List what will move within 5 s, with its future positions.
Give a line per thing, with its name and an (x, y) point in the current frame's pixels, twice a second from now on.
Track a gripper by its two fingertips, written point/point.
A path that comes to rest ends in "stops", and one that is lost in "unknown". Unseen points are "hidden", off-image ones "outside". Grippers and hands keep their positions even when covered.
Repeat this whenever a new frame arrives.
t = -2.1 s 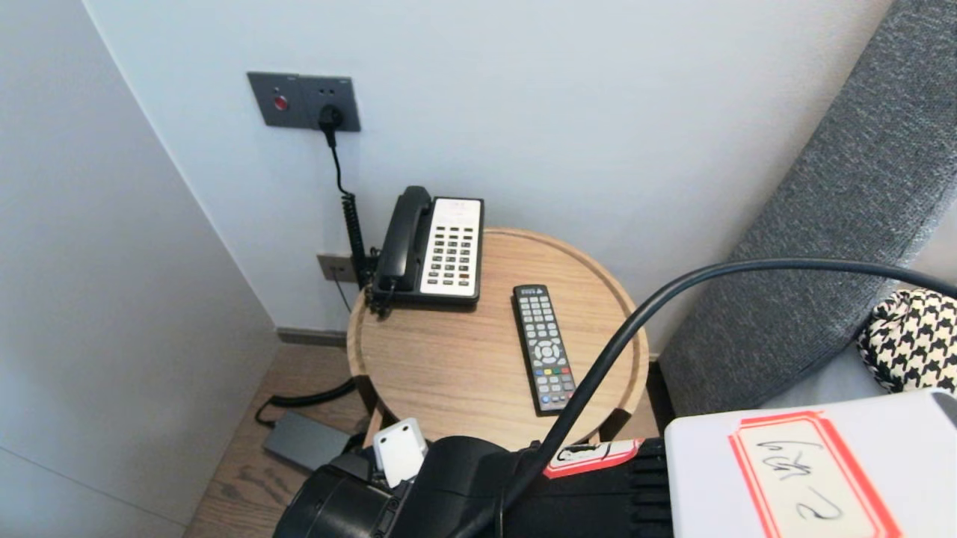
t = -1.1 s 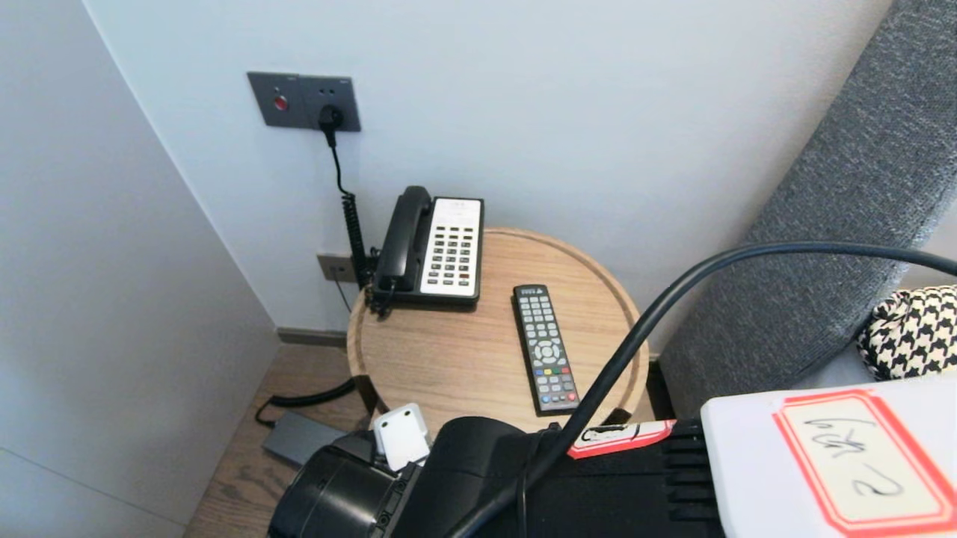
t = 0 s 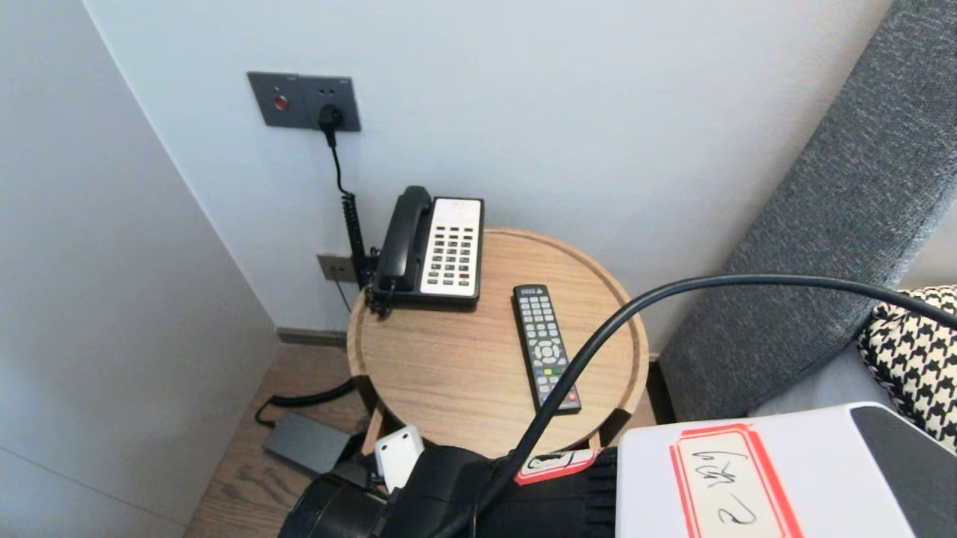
robot's right gripper: outside/(488, 508) outside/(494, 512) outside/(496, 529) outside outside outside outside outside outside outside/(511, 536) outside/(522, 495)

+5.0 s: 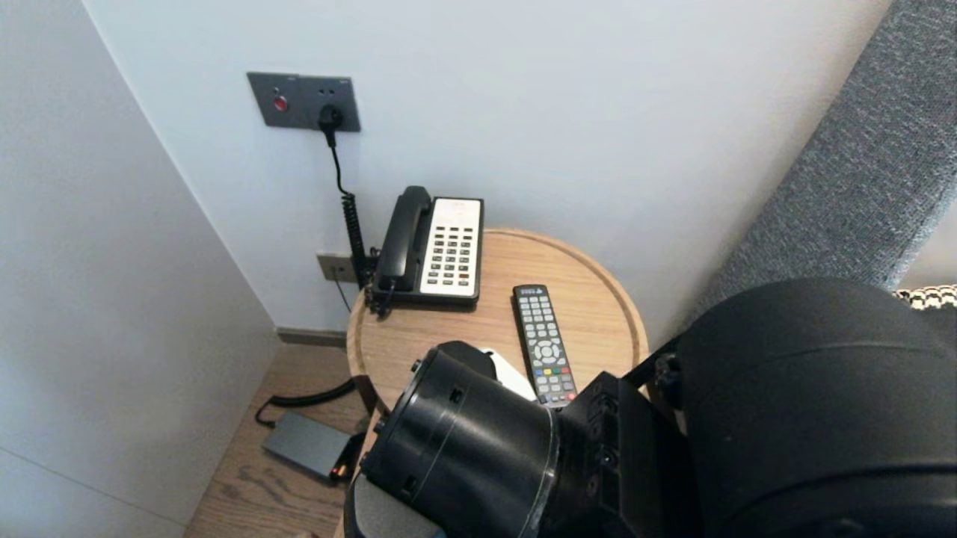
white round container: hidden (462, 405) (454, 386) (451, 376) (458, 376) (478, 371) (493, 365) (569, 325) (612, 313) (611, 328) (606, 339)
robot's right gripper: outside/(522, 495) (420, 444)/(510, 406) (407, 403)/(487, 365) (411, 391)/(486, 357) (421, 396)/(489, 358) (454, 403)/(510, 353) (461, 398)/(514, 345) (532, 329)/(592, 301) (585, 317)/(647, 305) (576, 330)/(638, 323) (571, 342)/(634, 338)

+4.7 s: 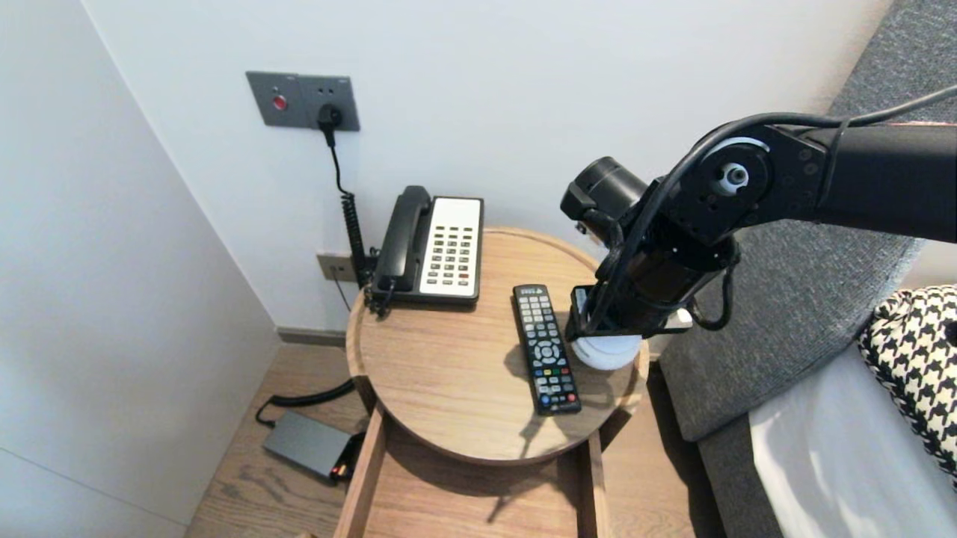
robot's right gripper: (571, 337)/(634, 332) (572, 346)/(634, 342) (569, 348)/(636, 344) (565, 344)/(642, 340) (581, 310)/(669, 311) (675, 276)/(749, 282) (780, 356)/(784, 356) (798, 471)/(802, 471) outside outside outside

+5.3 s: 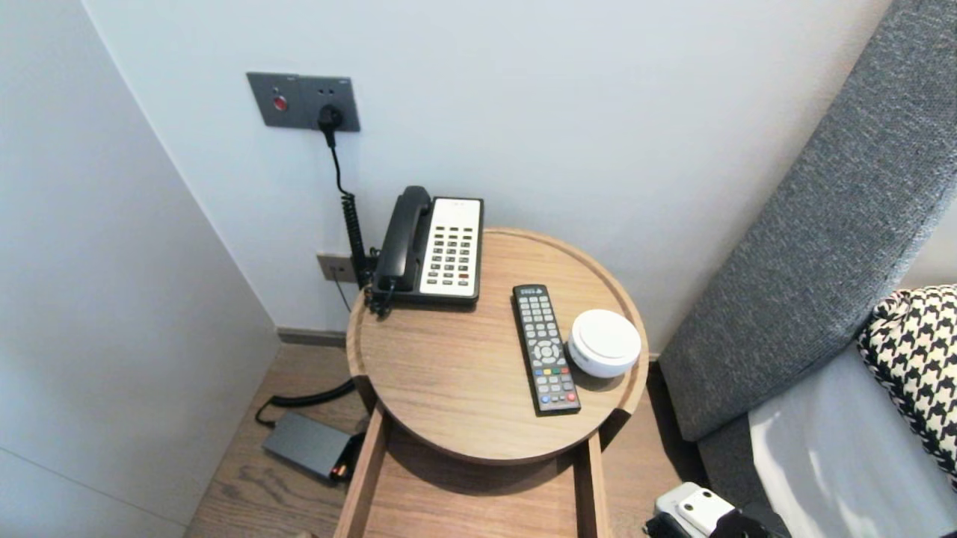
wooden drawer with curved front: (473, 505) (473, 501) (474, 486) (478, 458) (483, 429) (485, 417) stops
robot's right gripper: outside outside outside (605, 524)/(608, 523) (585, 480)/(587, 480) (583, 461)/(586, 461) (582, 451)/(585, 451) (586, 457)/(589, 457) (653, 454)/(656, 454) (782, 401)/(785, 401) (888, 452)/(892, 452)

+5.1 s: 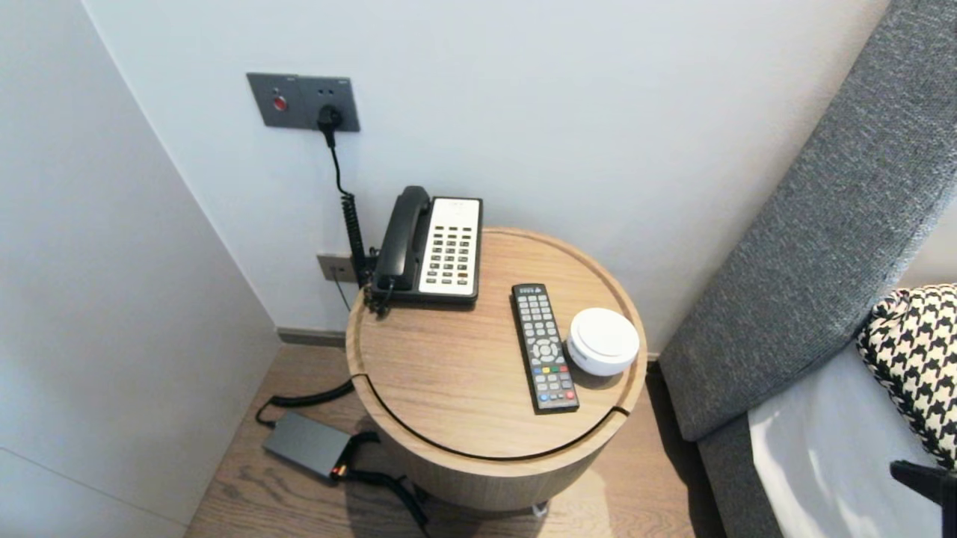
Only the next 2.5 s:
robot's right gripper: (902, 469)/(906, 469) outside outside outside outside outside

